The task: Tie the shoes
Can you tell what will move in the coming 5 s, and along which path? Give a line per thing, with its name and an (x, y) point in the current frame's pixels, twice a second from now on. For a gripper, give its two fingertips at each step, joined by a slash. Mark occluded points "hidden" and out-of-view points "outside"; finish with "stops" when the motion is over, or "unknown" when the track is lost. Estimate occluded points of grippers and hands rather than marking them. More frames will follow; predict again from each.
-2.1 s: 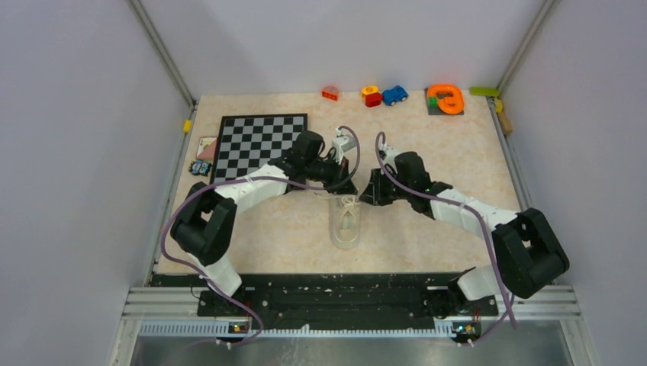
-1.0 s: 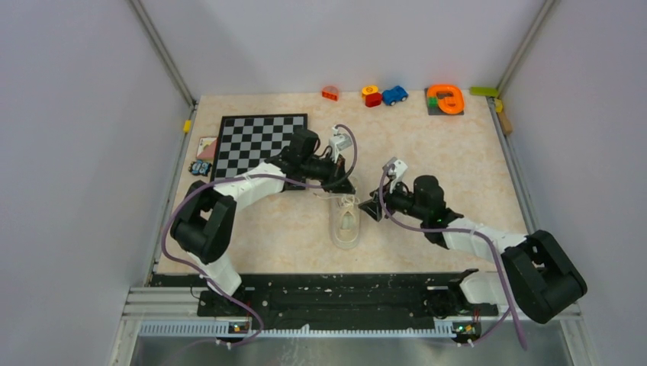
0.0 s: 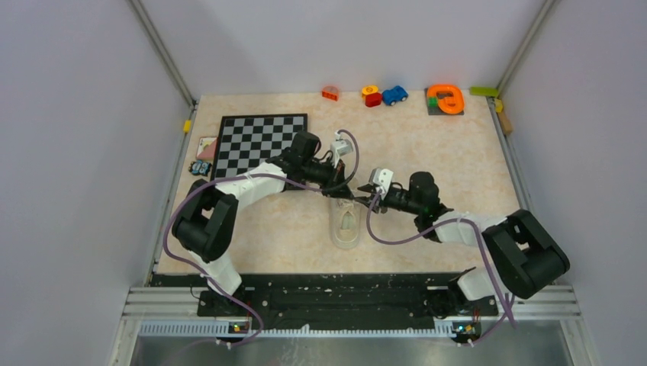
robot's left gripper: (353, 197)/(353, 197) (354, 198)/(354, 198) (343, 192)/(346, 196) (338, 199)/(344, 204) (338, 198)/(345, 204) (343, 200)/(349, 205) (342, 205)/(342, 205) (340, 210)/(340, 210) (337, 205)/(337, 205) stops
robot's right gripper: (354, 197)/(356, 189) (352, 196)/(354, 193) (352, 193)/(352, 193) (352, 196)/(352, 196) (352, 197)/(352, 197) (352, 198)/(353, 197) (353, 198)/(353, 197) (355, 193)/(355, 193) (359, 193)/(359, 192) (358, 196)/(358, 196) (353, 204)/(353, 204)

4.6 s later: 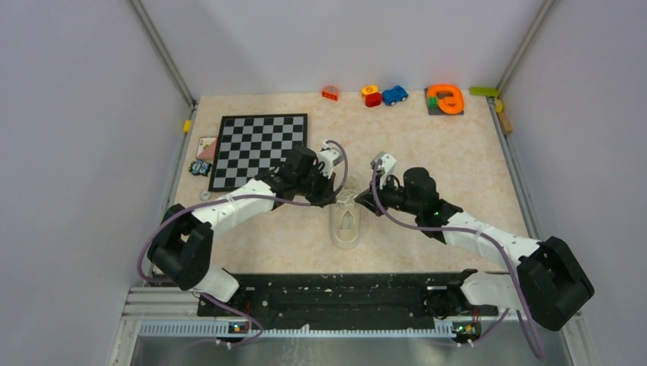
robot's left gripper: (335, 200)/(335, 200) (335, 200)/(335, 200) (337, 206)/(337, 206) (332, 205)/(337, 210) (330, 199)/(336, 204) (344, 178)/(350, 182) (349, 185)/(353, 187) (350, 192)/(354, 194) (353, 197)/(353, 197) (352, 191)/(352, 191) (350, 189)/(350, 189)
robot's right gripper: (355, 198)/(356, 198) (354, 205)/(354, 205) (351, 219)/(352, 219) (351, 221)/(356, 215) (361, 204)/(371, 198) (364, 203)/(375, 204) (361, 205)/(367, 207) (361, 211)/(365, 212) stops

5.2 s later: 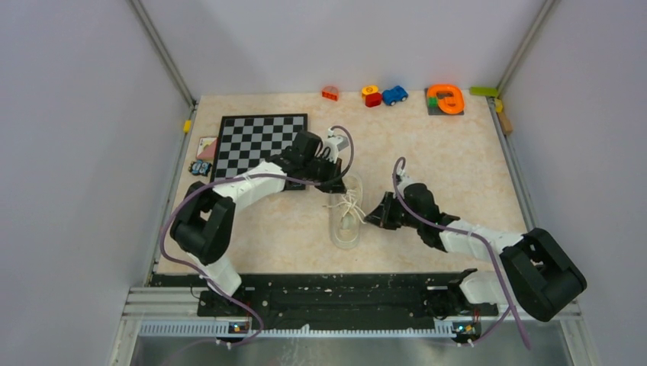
robot's left gripper: (345, 191)/(345, 191) (332, 192)/(332, 192) (333, 190)/(333, 190) (327, 194)/(327, 194) (334, 188)/(339, 190) (339, 192)/(345, 192) (342, 195)/(342, 195) (332, 200)/(332, 200) (330, 200)/(330, 200) (329, 195)/(331, 195) (329, 189)/(332, 190)
robot's right gripper: (366, 218)/(366, 218) (368, 215)/(368, 215) (371, 217)/(371, 217) (373, 219)/(373, 219) (371, 215)/(371, 215) (371, 216)/(371, 216) (372, 217)/(372, 217) (376, 218)/(376, 218) (380, 214)/(381, 214) (377, 200)/(377, 200) (371, 193)/(379, 190)

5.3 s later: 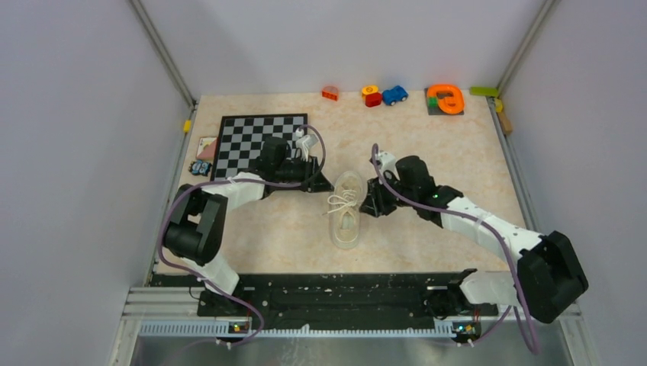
robot's left gripper: (330, 187)/(333, 188) (331, 189)/(334, 190) (330, 189)/(333, 190) (330, 190)/(333, 191) (331, 190)/(334, 191) (335, 191)/(339, 192) (343, 195)/(347, 196) stops
robot's right gripper: (360, 209)/(365, 205) (353, 210)/(358, 207) (351, 211)/(355, 209) (355, 211)/(355, 211) (359, 215)/(359, 215) (364, 223)/(364, 223) (364, 223)/(364, 223) (365, 224)/(365, 224) (370, 218)/(375, 216) (368, 206)/(377, 207) (364, 203)/(370, 205)

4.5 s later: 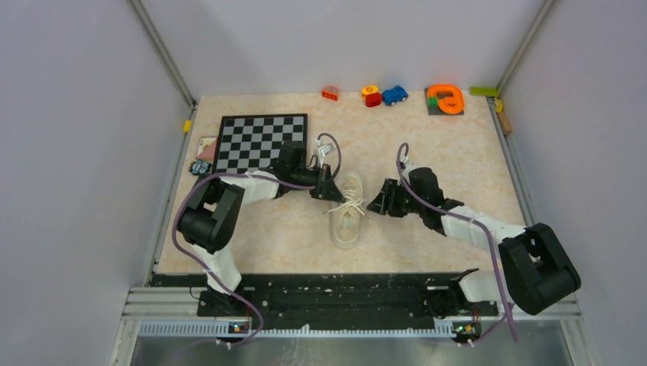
robot's left gripper: (345, 200)/(345, 200) (345, 200)/(345, 200) (343, 201)/(343, 201) (337, 201)/(337, 201) (327, 205)/(327, 205) (323, 199)/(331, 202) (330, 191)/(340, 200) (347, 178)/(353, 190) (350, 185)/(350, 185) (347, 195)/(347, 195) (348, 198)/(348, 198)
robot's right gripper: (368, 207)/(377, 208) (364, 203)/(369, 205) (367, 206)/(367, 206) (379, 204)/(379, 204) (385, 204)/(385, 204) (382, 200)/(388, 200) (370, 198)/(377, 196) (361, 215)/(366, 213) (357, 211)/(362, 209) (355, 208)/(360, 207) (354, 207)/(357, 206)

